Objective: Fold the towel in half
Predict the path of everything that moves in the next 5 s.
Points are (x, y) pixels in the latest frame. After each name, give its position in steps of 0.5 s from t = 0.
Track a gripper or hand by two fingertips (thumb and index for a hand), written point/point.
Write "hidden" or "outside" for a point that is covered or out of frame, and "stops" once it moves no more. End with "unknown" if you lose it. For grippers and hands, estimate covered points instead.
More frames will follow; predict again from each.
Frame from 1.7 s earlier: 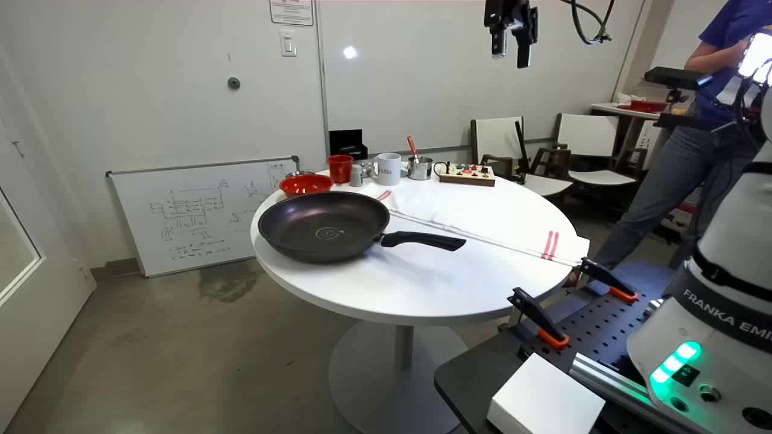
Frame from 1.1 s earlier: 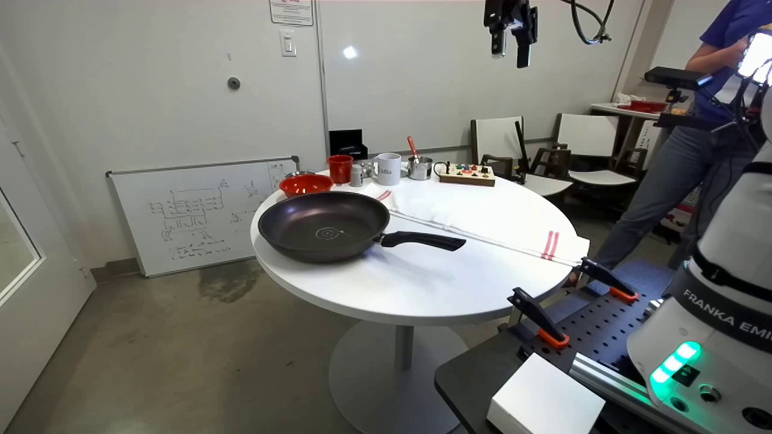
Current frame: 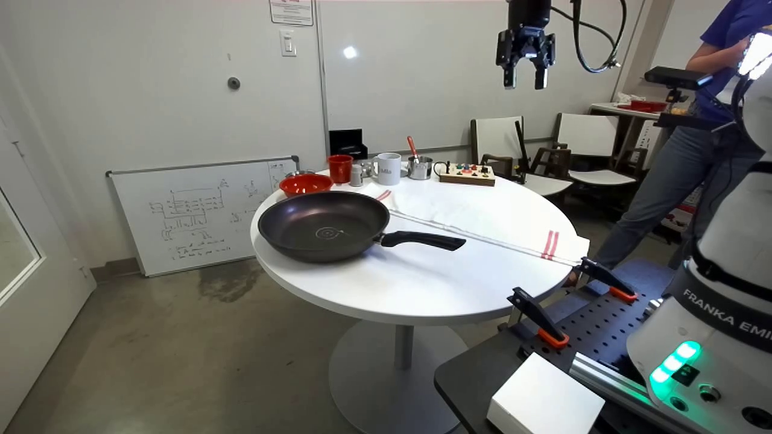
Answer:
gripper: (540, 89)/(512, 91) (582, 103)/(544, 108) (612, 126)/(566, 137) (613, 126)/(567, 137) (619, 129)/(570, 137) (637, 138)/(584, 135) (632, 166)/(583, 157) (606, 161)/(565, 150) (620, 184)/(577, 173) (633, 213)/(585, 203) (643, 225)/(591, 214)

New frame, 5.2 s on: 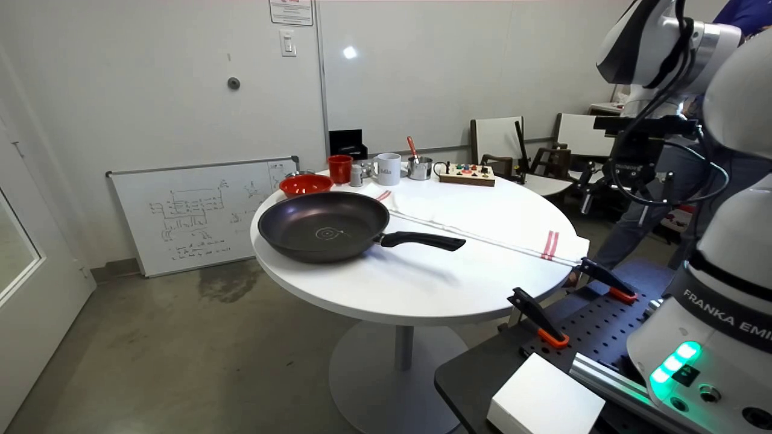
gripper: (639, 226)/(587, 215) (615, 227)/(570, 215) (614, 228)/(569, 217) (606, 228)/(565, 214) (605, 240)/(564, 225) (619, 250)/(576, 237) (613, 249)/(575, 236) (598, 243)/(561, 227) (596, 247)/(560, 231) (597, 257)/(561, 241) (596, 259)/(561, 243)

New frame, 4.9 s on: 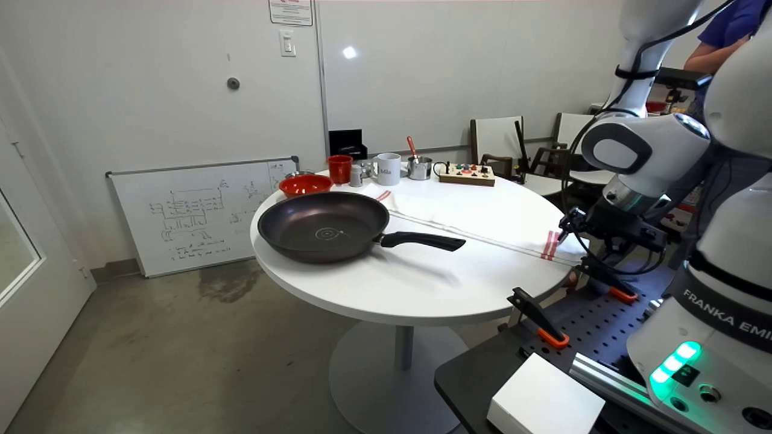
gripper: (596, 260)/(561, 244) (590, 256)/(556, 241) (585, 257)/(552, 242) (583, 257)/(553, 243) (596, 252)/(560, 240) (598, 258)/(568, 250) (592, 261)/(583, 259) (587, 261)/(586, 261) (604, 260)/(583, 254) (622, 256)/(582, 245) (622, 254)/(582, 243)

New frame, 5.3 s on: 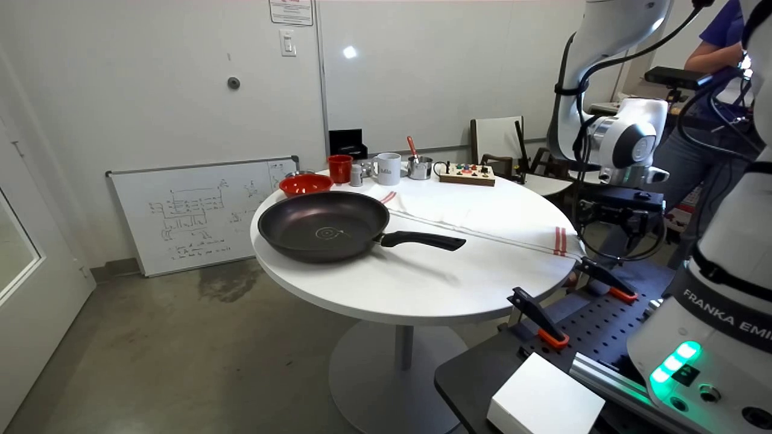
gripper: (623, 249)/(583, 240) (627, 243)/(586, 238) (620, 237)/(580, 231) (614, 238)/(573, 229) (617, 240)/(575, 229) (615, 237)/(573, 224) (613, 230)/(574, 217) (613, 230)/(574, 217) (614, 234)/(574, 221) (614, 234)/(574, 221) (605, 234)/(567, 219)

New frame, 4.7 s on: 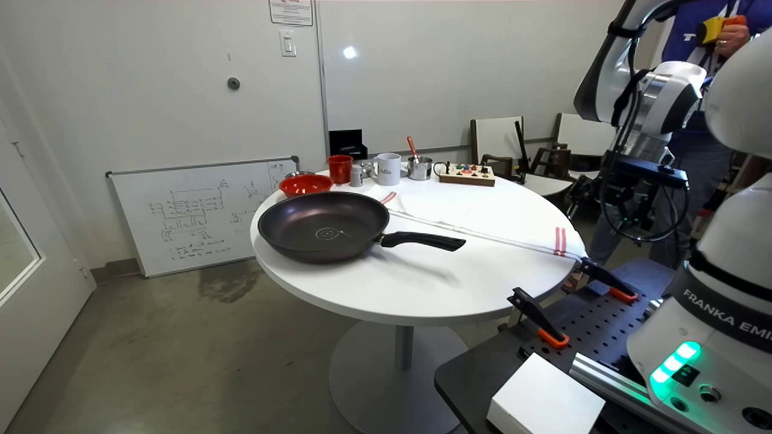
human hand: (730, 23)/(721, 29) (737, 25)/(728, 31) (721, 26)/(712, 31) (704, 26)/(694, 31) (688, 27)/(678, 32) (684, 28)/(673, 36) (684, 26)/(674, 33) (684, 25)/(674, 32) (685, 25)/(675, 31) (686, 25)/(677, 30) (692, 25)/(682, 29)
gripper: (611, 233)/(572, 220) (603, 237)/(566, 222) (600, 245)/(565, 230) (596, 247)/(564, 229) (586, 252)/(555, 235) (582, 253)/(550, 239) (585, 254)/(553, 242) (579, 255)/(553, 245) (578, 255)/(569, 252) (578, 253)/(577, 252) (582, 244)/(580, 244)

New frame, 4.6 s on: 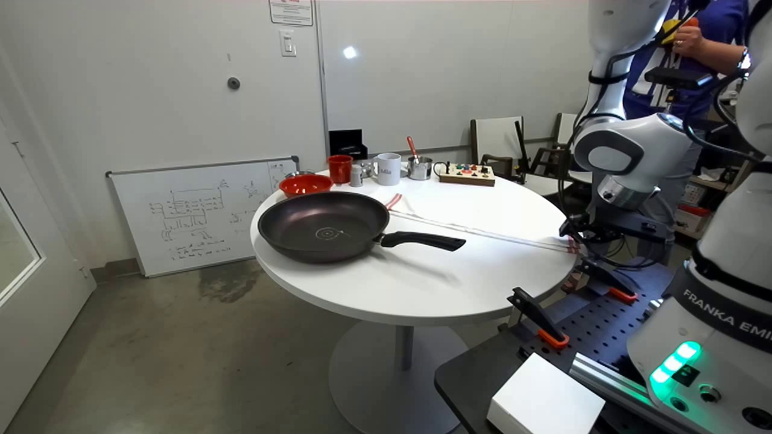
white towel with red stripes: (482, 213) (480, 211) (478, 209) (475, 207) (472, 205) (467, 204) (463, 203) (460, 202) stops
human hand: (686, 25)/(677, 30) (693, 24)/(684, 29) (700, 24)/(690, 28) (704, 23)/(695, 28) outside outside outside outside outside outside outside
gripper: (578, 251)/(576, 251) (582, 243)/(581, 242) (578, 235)/(577, 234) (568, 211)/(567, 211) (557, 201)/(557, 201) (541, 182)/(540, 182) (522, 182)/(522, 182) (513, 181)/(512, 180) (509, 181)/(509, 180) (506, 178)/(505, 178) (503, 176)/(503, 176)

